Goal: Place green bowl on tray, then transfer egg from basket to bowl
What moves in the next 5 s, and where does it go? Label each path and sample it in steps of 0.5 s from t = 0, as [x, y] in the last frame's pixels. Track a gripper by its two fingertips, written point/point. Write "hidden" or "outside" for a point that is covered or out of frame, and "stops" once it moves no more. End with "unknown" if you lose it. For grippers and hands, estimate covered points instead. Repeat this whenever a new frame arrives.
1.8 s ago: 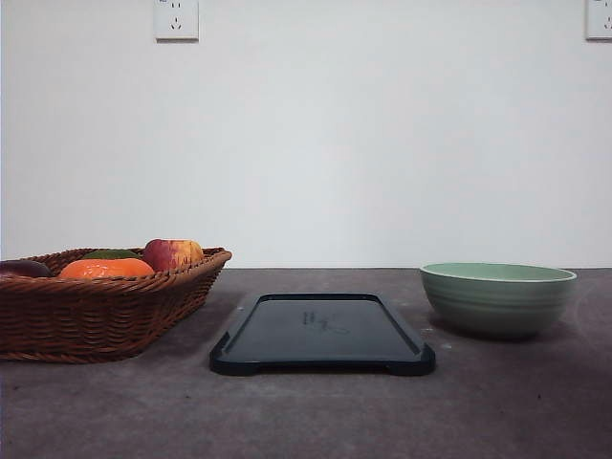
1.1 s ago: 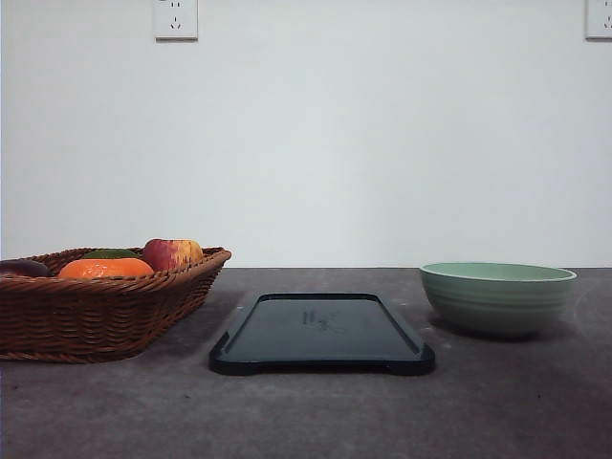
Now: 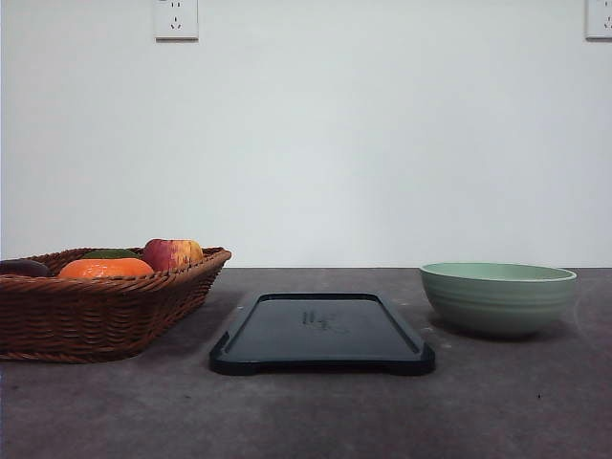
green bowl: [498, 299] [498, 299] [498, 299] [498, 299] [505, 297] [495, 256] [390, 190] [327, 260] [313, 287] [310, 293] [310, 293]
robot's right gripper: outside [604, 99]/outside [597, 130]/outside [574, 226]/[603, 232] [566, 292]/[577, 294] [566, 251]/[566, 251] [433, 160]/[433, 160] [367, 251]/[367, 251] [357, 281]/[368, 283] [357, 247]/[381, 251] [368, 197]/[391, 203]

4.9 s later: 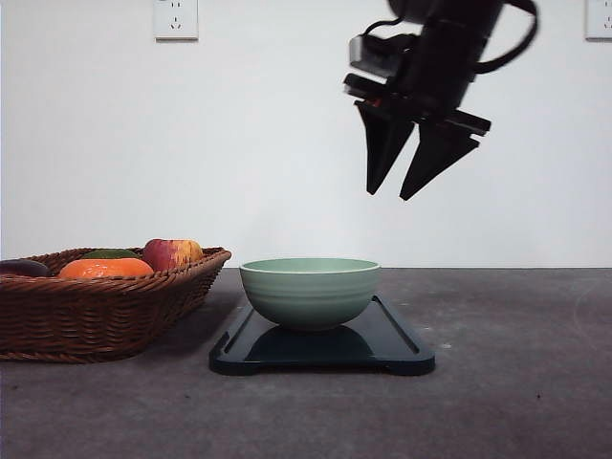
brown egg: hidden hidden hidden hidden hidden hidden hidden hidden hidden [112, 208] [208, 155]
robot's left gripper: outside outside outside/[13, 89] [69, 176]/[105, 164] [100, 239]/[135, 233] [105, 280]/[140, 276] [104, 303]/[139, 300] [113, 304]/[139, 302] [111, 307]/[131, 305] [110, 240]/[130, 238] [218, 161]/[233, 149]
robot's right gripper: [365, 198]/[388, 203] [434, 207]/[459, 214] [502, 192]/[528, 199] stops

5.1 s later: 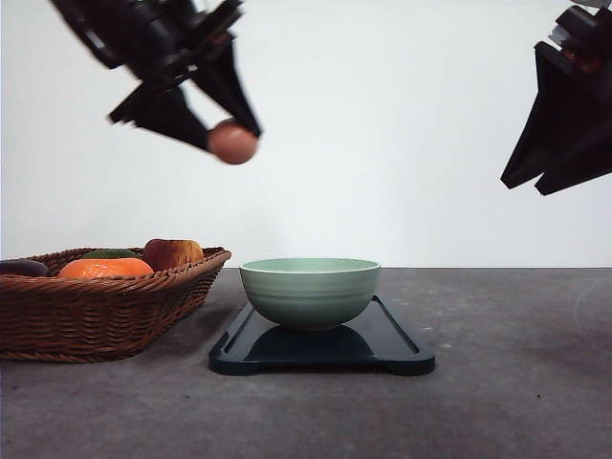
brown egg: [232, 142] [309, 136] [317, 243] hidden hidden hidden hidden hidden hidden hidden hidden
robot's left gripper: [242, 150]/[258, 139] [316, 138]/[333, 132] [326, 246]/[344, 244] [324, 298]/[343, 297] [323, 305]/[346, 304] [312, 285]/[352, 282] [308, 215]/[347, 203] [241, 158]/[276, 141] [98, 150]/[135, 134] [35, 143]/[73, 129] [53, 137]/[54, 137]
robot's right gripper: [498, 186]/[523, 193] [497, 185]/[522, 191] [497, 185]/[521, 191] [497, 185]/[522, 191] [497, 185]/[522, 191] [497, 185]/[521, 191] [497, 185]/[521, 191] [497, 185]/[521, 191] [497, 185]/[522, 191] [501, 190]/[525, 196] [506, 190]/[507, 190]

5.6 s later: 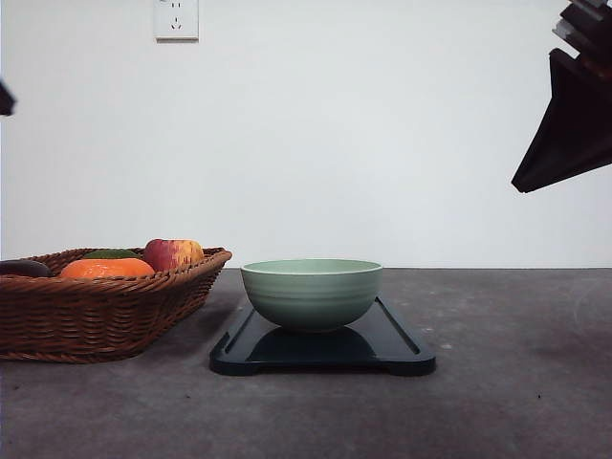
robot's left gripper: [1, 105]/[2, 104] outside outside stops
robot's right gripper: [506, 190]/[507, 190] [506, 190]/[507, 190] [506, 190]/[507, 190] [506, 190]/[507, 190] [519, 181]/[521, 182] outside outside outside stops

